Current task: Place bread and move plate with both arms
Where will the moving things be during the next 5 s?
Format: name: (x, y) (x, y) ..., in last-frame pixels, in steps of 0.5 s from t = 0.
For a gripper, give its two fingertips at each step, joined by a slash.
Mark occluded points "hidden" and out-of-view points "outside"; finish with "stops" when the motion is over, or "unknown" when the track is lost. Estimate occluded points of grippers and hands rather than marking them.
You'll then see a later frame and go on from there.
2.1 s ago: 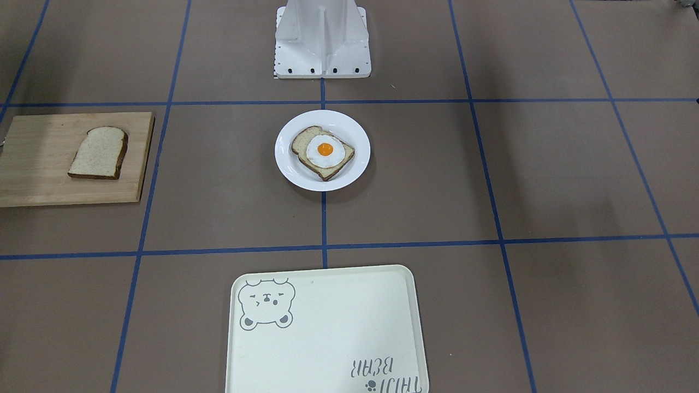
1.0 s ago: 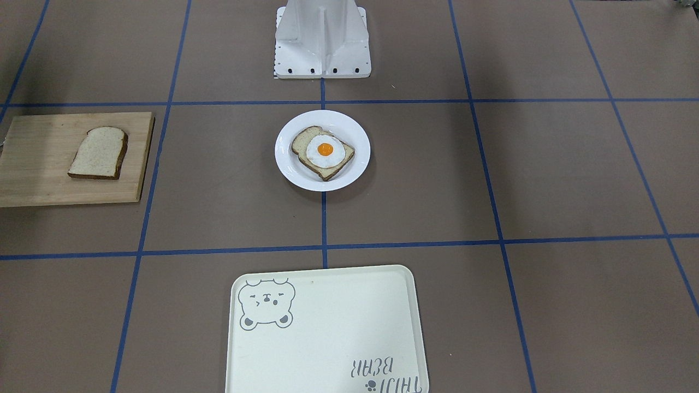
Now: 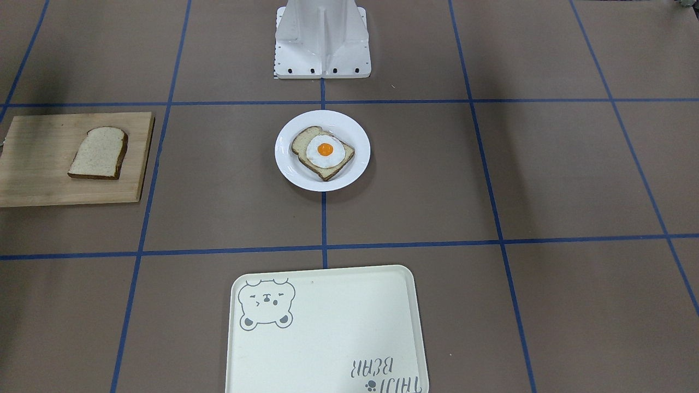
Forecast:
plain bread slice: (99, 153) (99, 153) (99, 153) (99, 153) (99, 153) (101, 152) (105, 151) (109, 149) (115, 147) (122, 144) (133, 140)
robot's right gripper: outside (59, 164)/(21, 169) (71, 150)/(44, 154) (92, 156)/(65, 160) (93, 160)/(68, 164) (92, 162)/(73, 166) (95, 163)/(79, 166) (89, 163)/(88, 163) (83, 156)/(82, 156) (72, 140)/(71, 141) (106, 150)/(105, 151)

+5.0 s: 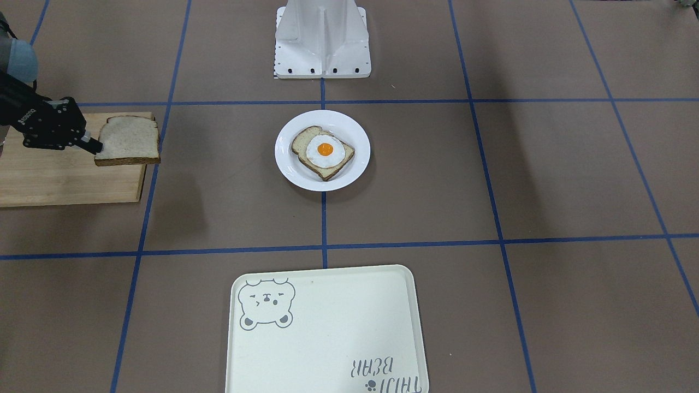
plain bread slice: (129, 141) (191, 135) (254, 130) (317, 125) (323, 132) (327, 140) (330, 146) stops
robot's left gripper: outside outside outside outside outside outside outside outside outside outside/(680, 127) (624, 159)/(592, 140)
robot's right gripper: (101, 150)/(100, 150) (196, 145)/(195, 146) (277, 132)/(276, 133) (302, 133)/(301, 134) (303, 141)/(303, 142) (309, 154)/(308, 155) (318, 162)/(317, 163) (322, 161)/(316, 168) (303, 153)/(271, 179) (190, 193)/(146, 206) (46, 206)/outside

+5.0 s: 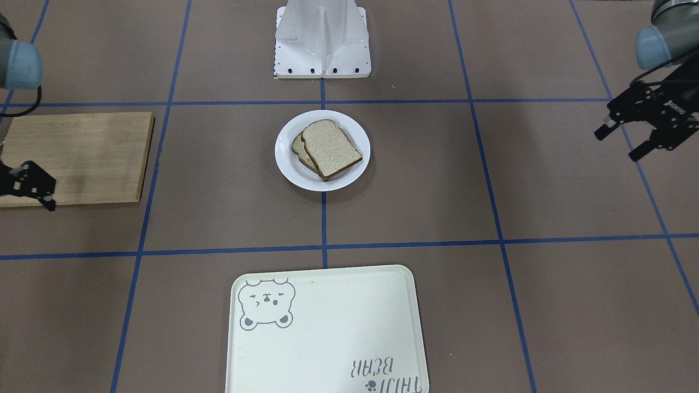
robot's left gripper: (632, 159)/(599, 139) (521, 173)/(491, 156) (412, 164)/(385, 151) (377, 145)/(355, 135) (360, 134)/(348, 128) (365, 138)/(354, 132) (361, 132)/(352, 126) (378, 133)/(368, 128) (372, 140)/(362, 135) (368, 143)/(358, 139) (361, 138)/(352, 134)
robot's right gripper: (56, 208)/(3, 219) outside outside outside outside outside stops

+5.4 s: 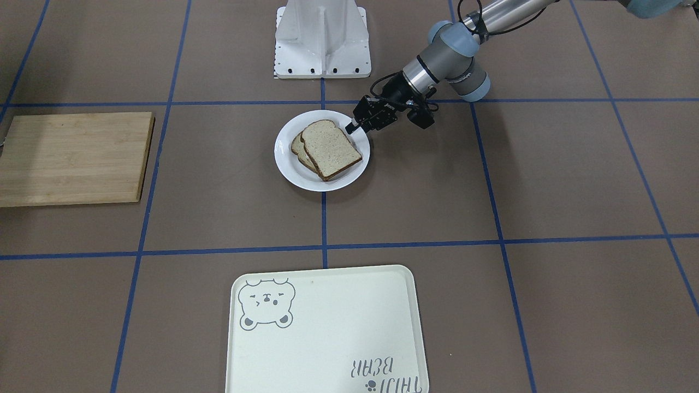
plain bread slice: (330, 148) (326, 149) (322, 150) (317, 156) (318, 200) (332, 266) (349, 324) (351, 336) stops
white round plate: (322, 151) (319, 151) (315, 151) (311, 158) (310, 201) (322, 266) (338, 324) (341, 333) stops
bread slice with fried egg: (322, 152) (319, 152) (316, 153) (311, 160) (309, 202) (320, 265) (335, 322) (338, 333) stops
robot's left gripper: (356, 136)/(347, 132) (350, 136)/(348, 135) (348, 133)/(347, 133) (344, 133)/(343, 133) (341, 161)/(340, 161) (339, 226)/(338, 226) (345, 275)/(344, 276) (346, 286)/(346, 287) (347, 261)/(336, 272) (361, 212)/(340, 219) (413, 170)/(378, 172)

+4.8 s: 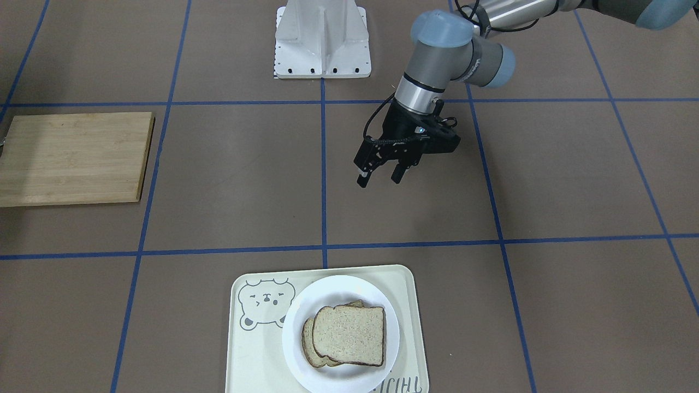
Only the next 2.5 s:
robot's left gripper: (394, 182)/(363, 186) (459, 167)/(419, 168) (579, 174)/(532, 170) (676, 153)/(632, 151) outside/(685, 130) outside

